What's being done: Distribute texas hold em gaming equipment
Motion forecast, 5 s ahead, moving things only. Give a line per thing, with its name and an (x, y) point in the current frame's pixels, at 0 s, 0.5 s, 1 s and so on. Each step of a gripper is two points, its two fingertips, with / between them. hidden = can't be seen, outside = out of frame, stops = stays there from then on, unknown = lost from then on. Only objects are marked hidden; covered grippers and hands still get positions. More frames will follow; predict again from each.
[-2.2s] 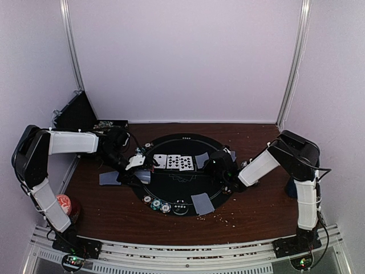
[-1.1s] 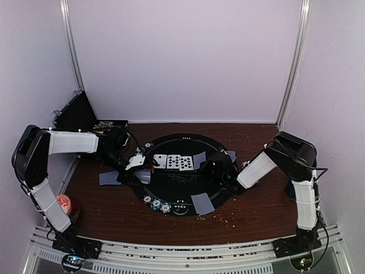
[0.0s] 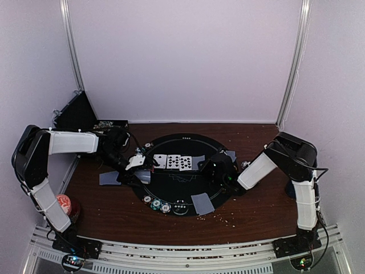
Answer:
blue-backed playing card: (141, 175) (141, 175) (141, 175) (141, 175) (141, 175) (141, 175) (142, 175) (144, 175) (148, 175) stops
right gripper: (200, 170)/(199, 163) (202, 170)/(200, 161) (188, 169)/(182, 158) (160, 174)/(156, 163) (147, 176)/(146, 167) (146, 175)/(146, 169) (147, 174)/(148, 170) (151, 173)/(151, 171) (156, 172)/(156, 170) (157, 172)/(157, 169) (152, 174)/(152, 171)

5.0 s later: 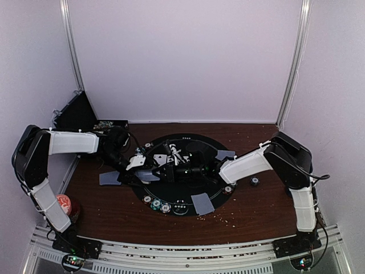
blue-backed playing card: (149, 175) (163, 172) (196, 160) (216, 153) hidden hidden hidden (212, 159) (211, 160) stops
right gripper: (152, 174)/(152, 171) (166, 172)/(167, 169) (199, 162)/(199, 160) (213, 159)/(214, 157) (211, 159)/(212, 157) (208, 162)/(209, 159) (209, 164)/(210, 161) (209, 166)/(211, 164) (208, 168)/(210, 165) (209, 169)/(210, 163) (209, 167)/(210, 160)

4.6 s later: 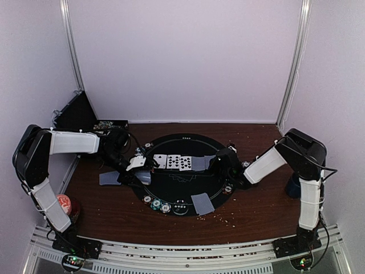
deck of blue-backed cards: (142, 176) (142, 176) (142, 176) (141, 176) (141, 176) (141, 176) (140, 176) (139, 175) (140, 175) (145, 173) (167, 155)
left gripper: (144, 186)/(151, 169) (144, 186)/(151, 169) (143, 186)/(150, 169) (143, 185)/(149, 168) (143, 185)/(149, 168) (142, 185)/(149, 168) (141, 187)/(149, 168) (139, 190)/(150, 167) (139, 189)/(151, 166) (141, 187)/(153, 163) (141, 177)/(152, 152)
right gripper: (209, 169)/(210, 162) (210, 167)/(210, 159) (187, 170)/(188, 161) (153, 175)/(154, 166) (145, 178)/(145, 172) (144, 180)/(143, 175) (143, 180)/(142, 176) (142, 180)/(142, 177) (143, 178)/(143, 176) (150, 172)/(150, 169) (171, 156)/(172, 153)

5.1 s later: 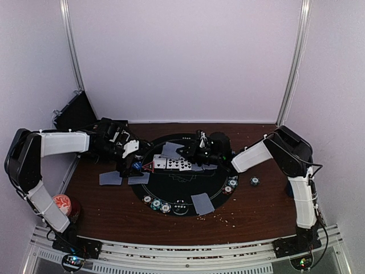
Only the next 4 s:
deck of blue-backed cards: (172, 151) (184, 134) (187, 137) stops
left gripper: (141, 174)/(152, 149) (141, 174)/(152, 147) (141, 174)/(152, 147) (141, 174)/(152, 147) (141, 173)/(152, 147) (141, 172)/(152, 147) (115, 152)/(127, 136) (105, 159)/(112, 147) (88, 170)/(95, 154)
right gripper: (176, 152)/(177, 149) (187, 135)/(188, 133) (190, 138)/(191, 136) (190, 140)/(191, 137) (192, 140)/(192, 135) (197, 137)/(195, 131) (221, 106)/(222, 97) (273, 141)/(272, 127) (274, 156)/(269, 139)

